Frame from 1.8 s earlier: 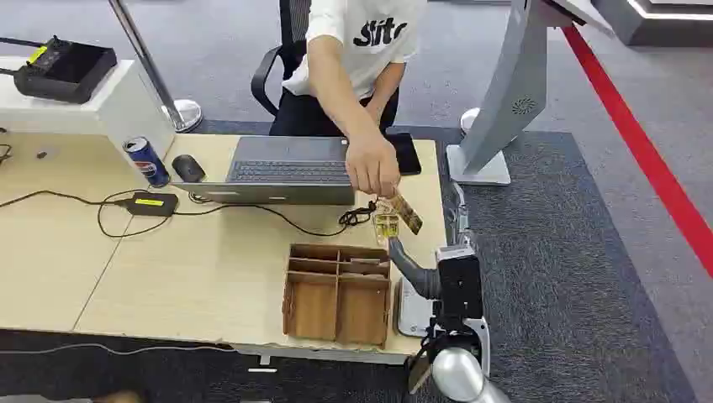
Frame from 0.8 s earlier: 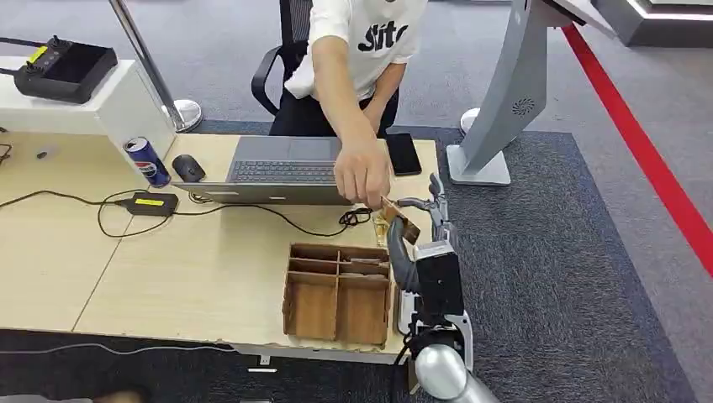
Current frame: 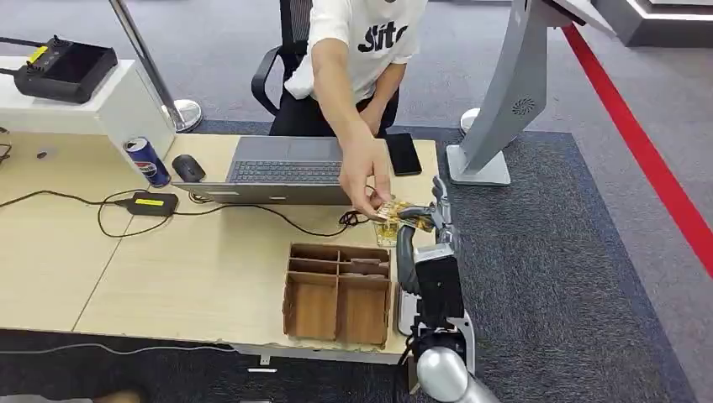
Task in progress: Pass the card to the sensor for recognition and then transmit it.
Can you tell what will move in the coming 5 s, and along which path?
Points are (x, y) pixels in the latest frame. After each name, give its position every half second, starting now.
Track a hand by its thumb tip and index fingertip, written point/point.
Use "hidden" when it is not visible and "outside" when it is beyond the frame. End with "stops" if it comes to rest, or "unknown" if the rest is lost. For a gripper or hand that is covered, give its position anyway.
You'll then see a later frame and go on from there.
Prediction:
gold printed card: (405, 216) (425, 234) (444, 253) (459, 269) (456, 275) (452, 282) (451, 287) (451, 296) (452, 305) (450, 310) (447, 316)
robot hand: (407, 226)/(399, 214) (425, 243)/(417, 232) (443, 261)/(435, 250) (457, 276)/(449, 266) (454, 283)/(445, 273) (450, 289)/(441, 279) (449, 295)/(438, 286) (447, 303)/(439, 294) (451, 311)/(441, 302) (450, 315)/(439, 307) (446, 321)/(435, 313)
human hand on the left: (387, 201)/(375, 217) (361, 167)/(356, 180) (336, 133)/(336, 143) (314, 106)/(319, 114) (309, 108)/(313, 117) (303, 110)/(308, 119) stops

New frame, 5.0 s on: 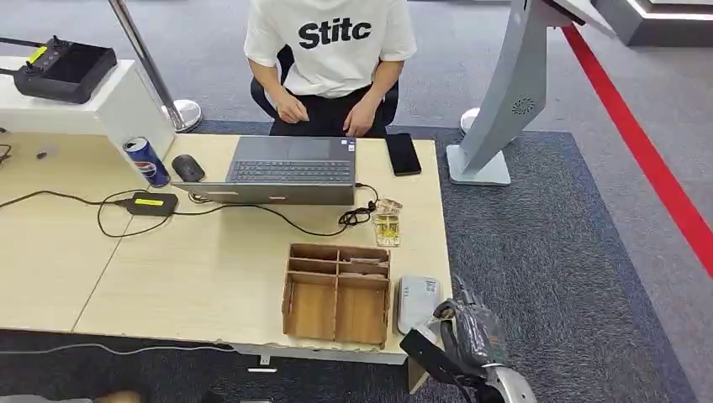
gold printed card: (447, 316) (451, 290) (456, 264) (437, 237) (381, 208) (355, 195) (340, 136) (327, 114) (322, 123) stops
robot hand: (446, 321)/(435, 313) (449, 297)/(439, 288) (452, 273)/(443, 263) (433, 248)/(425, 237) (382, 223)/(373, 210) (348, 218)/(351, 190) (327, 227)/(357, 170) (322, 238)/(365, 169) (326, 247)/(361, 177) (330, 258)/(353, 187) (334, 269)/(345, 197)
human hand on the left: (303, 110)/(308, 120) (320, 107)/(326, 116) (336, 104)/(344, 111) (357, 126)/(355, 135) (382, 185)/(355, 201) (350, 178)/(332, 188) (332, 126)/(325, 132) (321, 108)/(318, 115) (318, 118)/(315, 125) stops
human hand on the right: (345, 126)/(348, 136) (344, 128)/(346, 137) (342, 130)/(345, 138) (342, 130)/(345, 139) (344, 128)/(346, 138) (343, 127)/(346, 137) (343, 119)/(339, 132) (333, 117)/(330, 128) (327, 120)/(327, 129) stops

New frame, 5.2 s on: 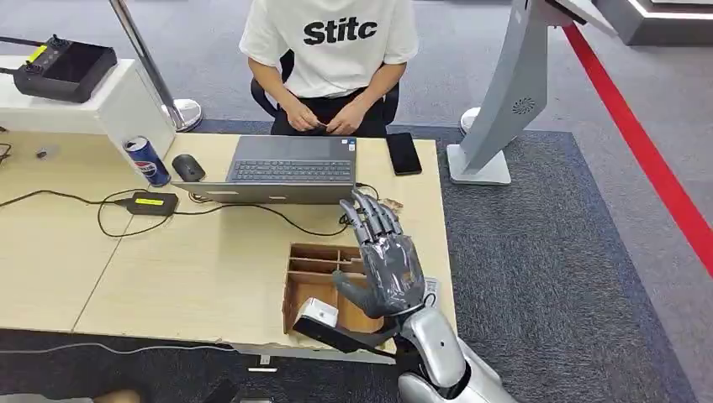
gold printed card: (321, 126) (323, 124) (325, 122) (325, 115) (320, 99) (320, 103) (324, 104) (322, 103) (319, 111) (320, 116) (321, 117)
robot hand: (335, 274)/(342, 201) (337, 278)/(341, 208) (339, 283)/(340, 214) (341, 286)/(340, 220) (342, 288)/(341, 222) (342, 288)/(341, 224) (344, 284)/(342, 228) (345, 279)/(342, 235) (345, 277)/(341, 240) (346, 277)/(343, 241) (350, 277)/(347, 243)
human hand on the left: (317, 120)/(314, 128) (319, 119)/(317, 127) (321, 117)/(320, 126) (320, 110)/(321, 120) (315, 94)/(316, 108) (316, 100)/(315, 112) (319, 102)/(318, 113) (317, 100)/(317, 111) (316, 108)/(314, 117) (319, 113)/(316, 122) (321, 114)/(317, 122)
human hand on the right: (329, 125)/(329, 132) (331, 123)/(331, 131) (333, 121)/(333, 129) (333, 115)/(333, 124) (325, 100)/(325, 111) (325, 103)/(326, 112) (329, 104)/(329, 114) (328, 103)/(328, 113) (325, 112)/(325, 120) (325, 117)/(325, 125) (326, 118)/(326, 126)

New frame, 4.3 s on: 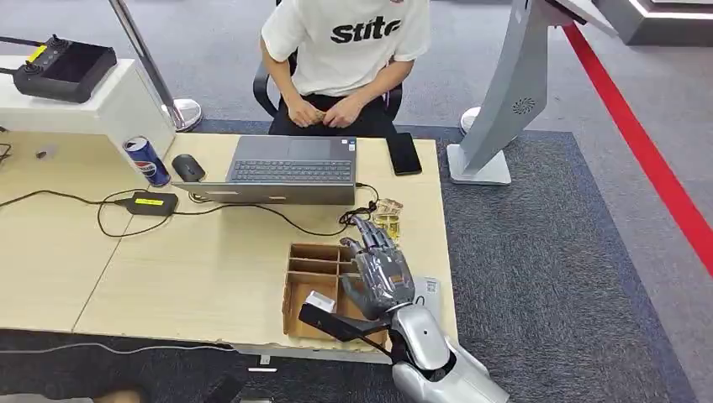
robot hand: (344, 277)/(341, 240) (349, 277)/(345, 242) (353, 277)/(349, 243) (358, 277)/(353, 245) (357, 277)/(353, 245) (356, 276)/(352, 246) (356, 275)/(353, 252) stops

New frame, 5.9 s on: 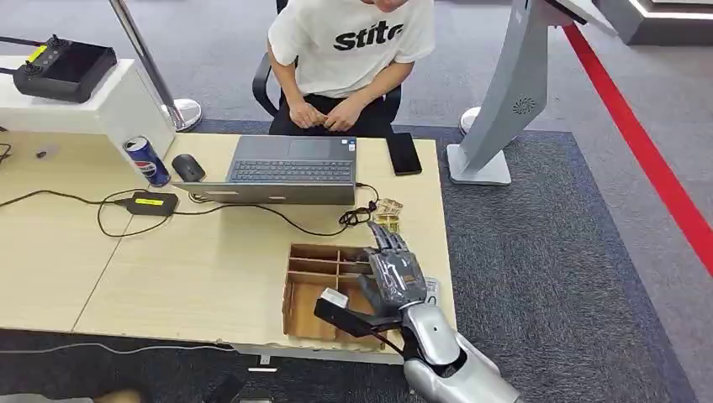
gold printed card: (365, 263) (365, 263) (365, 263) (365, 263) (368, 264) (368, 262) (400, 238) (435, 214) (427, 193) (396, 179) (360, 179)
robot hand: (362, 275)/(359, 258) (367, 272)/(363, 260) (372, 271)/(370, 256) (379, 269)/(377, 257) (383, 268)/(380, 257) (385, 266)/(382, 256) (412, 246)/(411, 235) (443, 225)/(444, 213) (436, 206)/(437, 192) (406, 192)/(406, 177) (370, 191)/(370, 176)
human hand on the left: (323, 116)/(319, 124) (323, 116)/(319, 124) (323, 116)/(319, 124) (323, 112)/(319, 121) (323, 112)/(319, 120) (323, 112)/(319, 120) (323, 112)/(319, 120) (320, 108)/(317, 117) (344, 102)/(341, 116) (370, 114)/(362, 131) (355, 129)/(342, 148)

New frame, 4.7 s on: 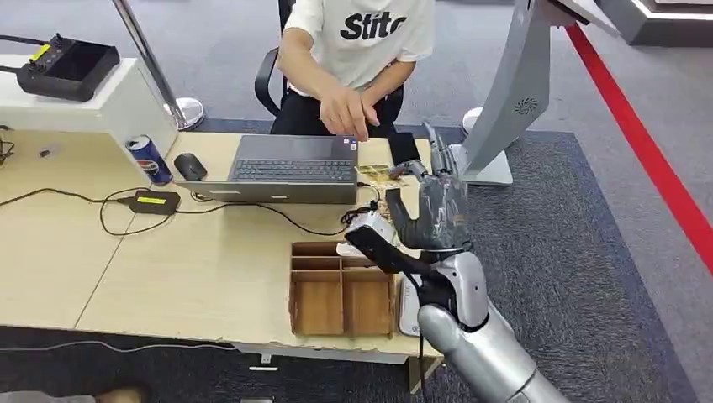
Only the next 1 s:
gold printed card: (382, 176) (345, 181) (317, 185)
robot hand: (392, 189)/(392, 174) (356, 192)/(355, 178) (328, 196)/(326, 182)
human hand on the left: (377, 122)/(364, 140) (341, 134)/(328, 154) (325, 140)/(312, 161)

